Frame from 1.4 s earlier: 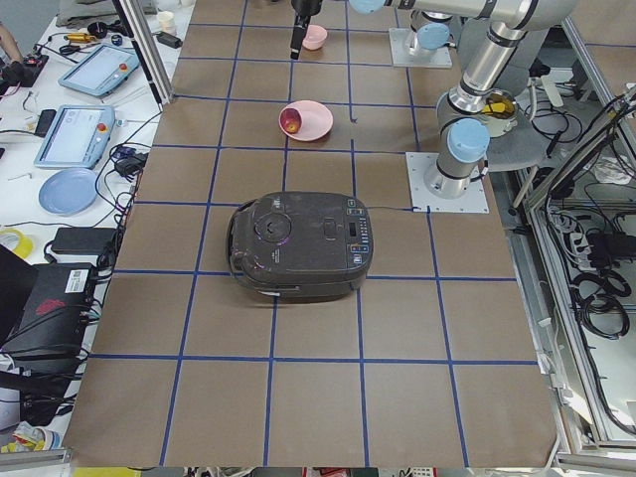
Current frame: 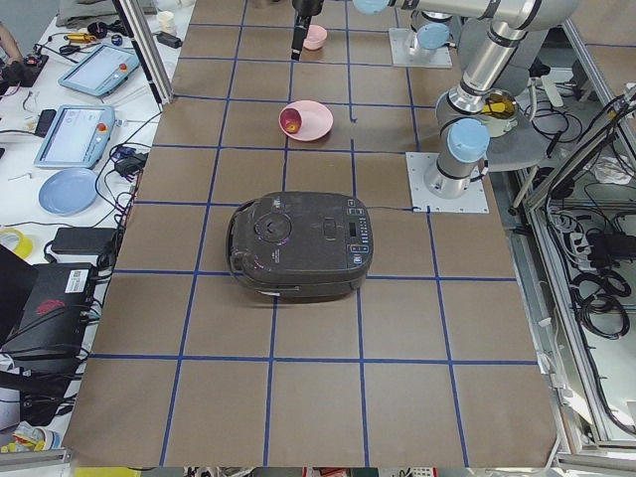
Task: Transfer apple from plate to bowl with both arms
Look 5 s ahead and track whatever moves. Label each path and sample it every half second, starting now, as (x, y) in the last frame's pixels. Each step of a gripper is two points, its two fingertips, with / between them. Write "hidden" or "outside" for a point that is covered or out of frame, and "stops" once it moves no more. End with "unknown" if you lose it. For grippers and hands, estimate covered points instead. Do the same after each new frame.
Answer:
red apple: (290, 120) (290, 120) (290, 120) (290, 120) (290, 120) (290, 120) (290, 120) (290, 120) (290, 120) (290, 120) (291, 95)
small pink bowl: (313, 37) (313, 37) (313, 37) (313, 37) (313, 37) (313, 37) (313, 37) (312, 37) (308, 38) (304, 39) (308, 56)
left gripper: (295, 61)/(296, 56) (294, 63)/(295, 58) (293, 65)/(294, 60) (293, 69)/(294, 63) (295, 78)/(296, 71) (299, 92)/(300, 83) (297, 113)/(296, 102) (295, 126)/(293, 115) (293, 126)/(292, 115) (291, 126)/(291, 116) (293, 101)/(292, 91)
right gripper: outside outside outside outside outside outside outside (312, 32)/(312, 27) (308, 34)/(308, 29) (305, 35)/(304, 30) (309, 50)/(308, 45)

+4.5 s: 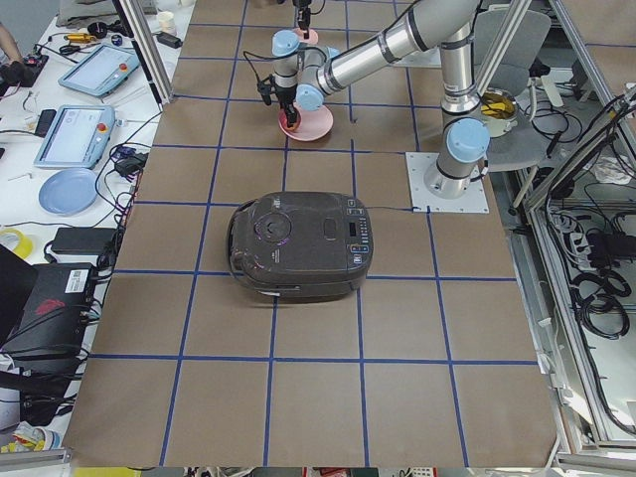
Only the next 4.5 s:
red apple: (290, 120) (291, 96) (291, 71) hidden hidden (311, 69) stops
small pink bowl: (304, 39) (308, 55) (311, 72) stops
left gripper: (291, 126)/(291, 116) (293, 102)/(292, 92) (294, 77)/(292, 67) (303, 65)/(301, 55) (311, 60)/(309, 51) (312, 70)/(310, 62) (311, 66)/(309, 57) outside outside outside
right gripper: (305, 35)/(304, 30) (309, 50)/(308, 45) (312, 65)/(312, 60) outside outside outside outside outside outside (330, 32)/(331, 26)

